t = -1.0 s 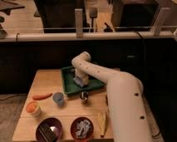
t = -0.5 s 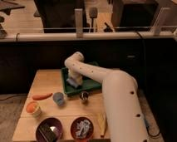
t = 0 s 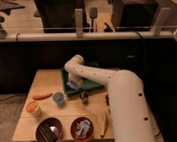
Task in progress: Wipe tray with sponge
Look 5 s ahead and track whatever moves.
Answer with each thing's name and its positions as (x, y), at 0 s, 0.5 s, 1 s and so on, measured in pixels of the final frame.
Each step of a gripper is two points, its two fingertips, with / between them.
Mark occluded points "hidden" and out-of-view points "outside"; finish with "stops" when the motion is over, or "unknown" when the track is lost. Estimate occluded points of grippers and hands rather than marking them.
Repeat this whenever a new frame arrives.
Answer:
blue sponge: (73, 85) (79, 84) (76, 83) (71, 84) (74, 86) (77, 84) (76, 84) (75, 85) (73, 85) (72, 84) (72, 83)
robot's right gripper: (80, 87)/(68, 80) (85, 85)/(74, 78) (82, 83)/(72, 76) (78, 85)/(66, 78) (81, 87)/(69, 81) (85, 85)/(74, 78) (82, 82)/(71, 75) (77, 84)/(65, 77) (77, 85)/(70, 81) (77, 82)/(75, 81) (77, 83)/(75, 81)

